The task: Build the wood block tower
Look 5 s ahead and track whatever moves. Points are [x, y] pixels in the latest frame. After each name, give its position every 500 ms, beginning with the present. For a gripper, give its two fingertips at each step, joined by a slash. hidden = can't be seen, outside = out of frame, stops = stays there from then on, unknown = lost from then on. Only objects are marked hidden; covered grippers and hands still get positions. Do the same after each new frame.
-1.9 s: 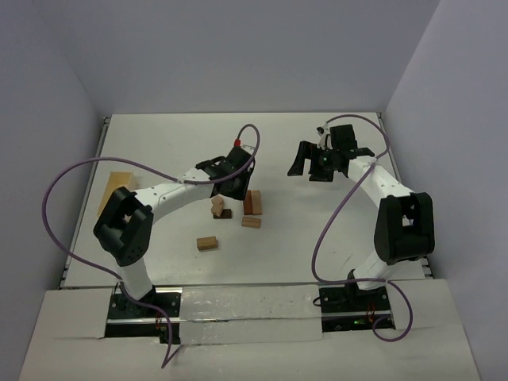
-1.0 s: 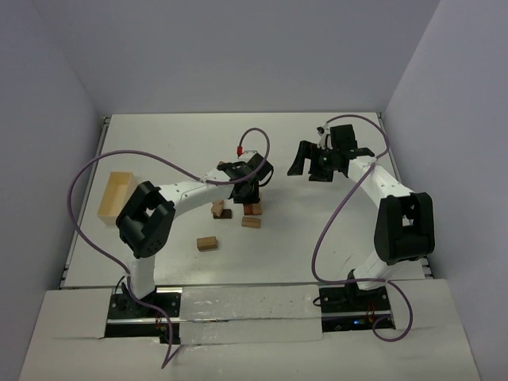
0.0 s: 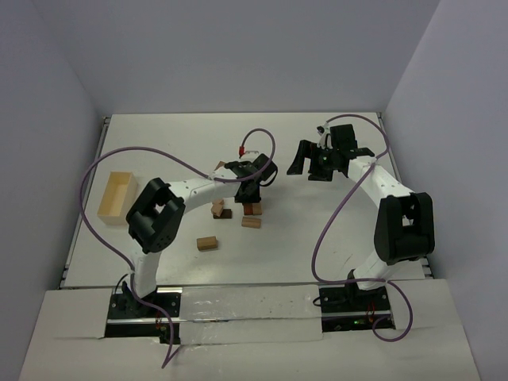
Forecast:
left gripper: [241, 202]/[255, 202] [241, 202]/[255, 202] [239, 202]/[259, 203] [230, 194]/[262, 194] [210, 174]/[238, 171] [200, 164]/[217, 159] stops
right gripper: [289, 174]/[310, 179] [289, 174]/[310, 179] [289, 174]/[310, 179] [289, 174]/[310, 178] [272, 192]/[289, 197] [247, 213]/[263, 223] [239, 217]/[256, 230] [236, 216]/[253, 230] [234, 217]/[252, 231] [231, 220]/[250, 234] [226, 225]/[247, 239]

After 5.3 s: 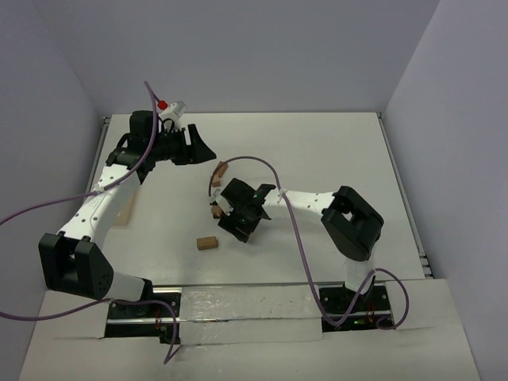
tan rectangular wood block: [245, 230] [244, 230] hidden [261, 198] [261, 196] [260, 198] [259, 198] stops
right gripper: [225, 228]/[245, 241] [225, 227]/[245, 239] [239, 216]/[251, 225] [253, 205]/[265, 204] [257, 200]/[269, 197] [257, 200]/[270, 198] [255, 201]/[268, 199] [253, 203]/[267, 200] [251, 200]/[269, 198] [248, 195]/[273, 194] [240, 197]/[269, 195]

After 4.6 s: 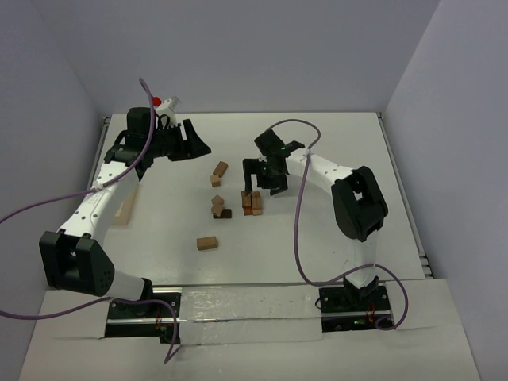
right gripper: [248, 194]/[274, 193] [238, 198]/[267, 196] [236, 201]/[266, 198] [237, 203]/[266, 199] [237, 205]/[266, 200] [239, 204]/[266, 200] [241, 203]/[265, 199] [242, 202]/[265, 199] [246, 199]/[268, 197] [245, 199]/[271, 197] [247, 199]/[275, 196]

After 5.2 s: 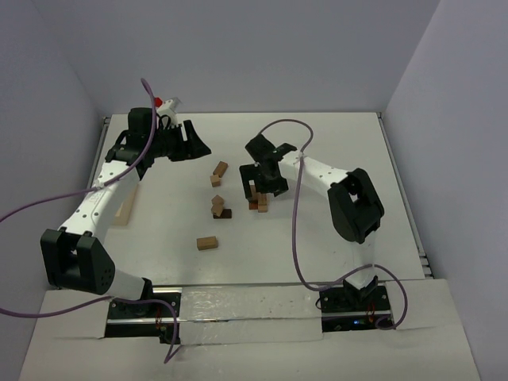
right gripper: [249, 199]/[277, 194] [257, 208]/[273, 214] [261, 211]/[271, 217] [261, 210]/[269, 216] [261, 210]/[269, 217] [260, 210]/[269, 217] [257, 210]/[269, 218] [254, 210]/[268, 219] stops

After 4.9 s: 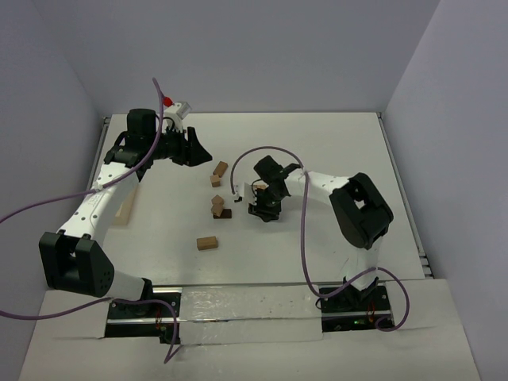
brown rectangular wood block: [221, 169] [221, 169] [221, 169] [221, 169] [221, 170] [221, 173] [217, 180] [198, 206] hidden hidden [189, 217]
small tan wood cube: [215, 181] [215, 181] [215, 181] [215, 181] [216, 182] [218, 184] [218, 190] [216, 198] stops
left gripper: [194, 164]/[211, 159] [188, 156]/[203, 152] [185, 157]/[200, 155] [192, 159]/[209, 159] [198, 167]/[214, 170] [203, 173]/[218, 177] [203, 177]/[220, 183] [184, 202]/[200, 210] [175, 216]/[191, 225] [177, 210]/[194, 219] [178, 204]/[197, 212]
right gripper: [251, 211]/[267, 221] [258, 207]/[267, 218] [279, 190]/[280, 208] [282, 189]/[281, 207] [282, 189]/[281, 208] [281, 190]/[280, 209] [281, 190]/[280, 209] [280, 190]/[279, 209] [280, 190]/[277, 209] [280, 188]/[276, 206] [279, 186]/[275, 204]

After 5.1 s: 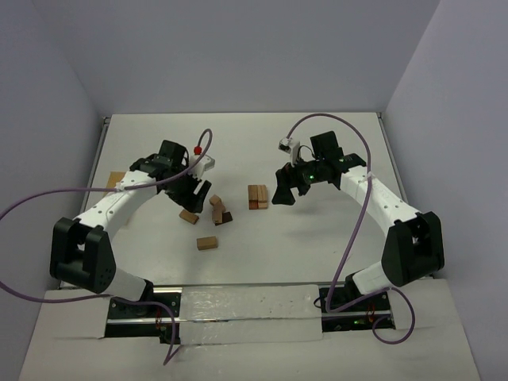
brown rectangular wood block: [189, 217] [189, 217] [189, 217] [189, 217] [190, 217] hidden [227, 218] [231, 220] hidden [221, 191] [237, 200]
small tan wood cube: [217, 217] [217, 217] [217, 217] [217, 217] [217, 217] [217, 217] [217, 217] [217, 218] [207, 222] [199, 224] [199, 224]
left gripper: [179, 203]/[198, 211] [172, 204]/[198, 213] [173, 207]/[199, 218] [177, 210]/[198, 220] [182, 211]/[199, 219] [201, 215]/[216, 222] [217, 219]/[231, 223] [221, 219]/[235, 224] [207, 211]/[220, 216] [209, 192]/[226, 193] [224, 197]/[240, 202]
right gripper: [279, 186]/[275, 203] [279, 187]/[275, 205] [279, 188]/[275, 205] [279, 188]/[275, 206] [279, 188]/[275, 206] [279, 188]/[275, 206] [279, 188]/[275, 206] [279, 188]/[275, 206] [280, 188]/[275, 206] [283, 187]/[277, 204] [302, 180]/[293, 196]

